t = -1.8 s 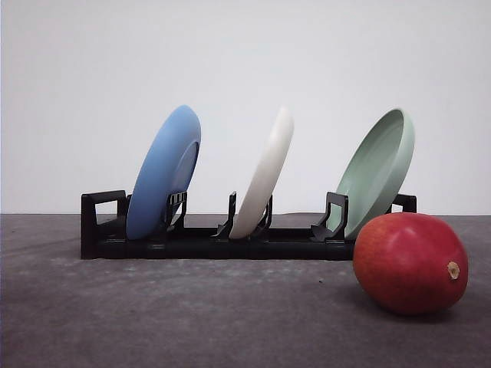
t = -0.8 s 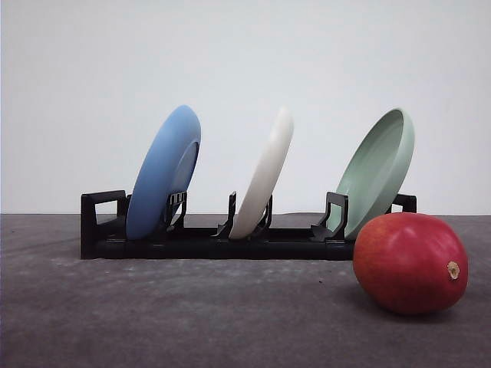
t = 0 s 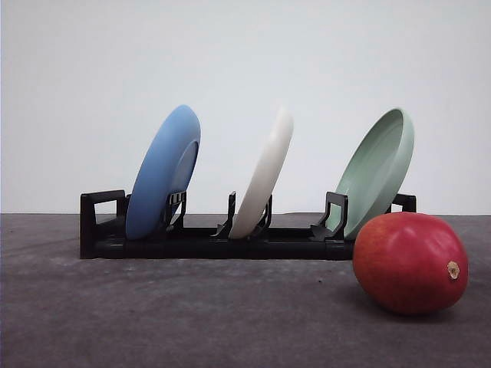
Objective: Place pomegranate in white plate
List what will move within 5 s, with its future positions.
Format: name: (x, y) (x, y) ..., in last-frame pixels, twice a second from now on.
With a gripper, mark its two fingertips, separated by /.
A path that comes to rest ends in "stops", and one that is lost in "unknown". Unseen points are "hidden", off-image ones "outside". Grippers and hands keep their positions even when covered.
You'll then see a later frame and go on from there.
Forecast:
white plate: (262, 173) (262, 173) (262, 173) (262, 173) (262, 173) (262, 173) (258, 163) (243, 111) (217, 71) (175, 139) (174, 226)
left gripper: outside (59, 31)/(67, 26) (76, 29)/(103, 11) (178, 71)/(214, 62) (249, 124)/(289, 125) (260, 156)/(290, 161) (256, 145)/(283, 150) (240, 71)/(267, 75) (210, 9)/(243, 14) (163, 102)/(195, 116) (151, 232)/(172, 256)
right gripper: outside (433, 51)/(439, 58) (425, 31)/(455, 49) (425, 28)/(457, 47) (426, 28)/(459, 47) (430, 33)/(462, 50) (430, 34)/(463, 51) (430, 34)/(463, 51) (430, 34)/(463, 51) (429, 40)/(462, 57) (426, 52)/(459, 68)

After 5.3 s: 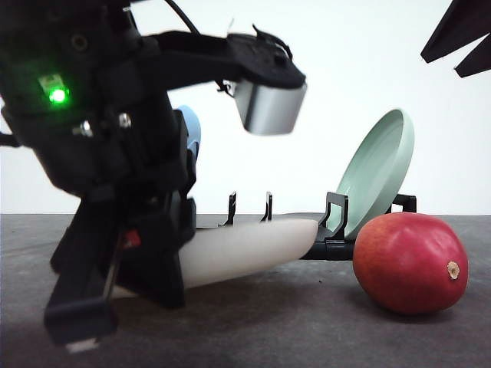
white plate: (192, 258) (189, 297) stops
red pomegranate: (410, 263) (410, 263) (410, 263) (410, 263) (410, 263) (410, 263) (410, 247) (256, 215) (199, 245) (194, 257) (196, 257)
left gripper: (156, 278)/(176, 305) (150, 314)/(183, 364) (132, 201)/(179, 196) (26, 125)/(66, 110) (0, 101)/(11, 86) (0, 98)/(5, 84) stops
right gripper: (424, 59)/(457, 74) (424, 59)/(457, 74) (427, 64)/(461, 79) (439, 82)/(485, 104) (406, 166)/(476, 186) (371, 253)/(461, 251) (366, 254)/(453, 243) (214, 215)/(301, 223) (156, 252)/(246, 245) (164, 255)/(253, 255) (292, 134)/(358, 156)

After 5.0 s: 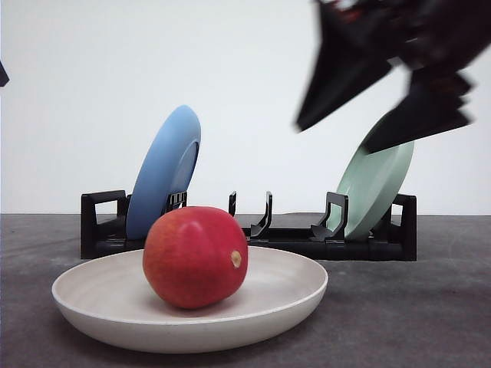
right gripper: (300, 127)/(364, 149) (421, 134)/(486, 149) (449, 141)/(465, 146) (450, 142)/(463, 146) (450, 142)/(463, 146) (449, 140)/(462, 144) (447, 137)/(460, 141) (447, 137)/(460, 141) outside outside outside

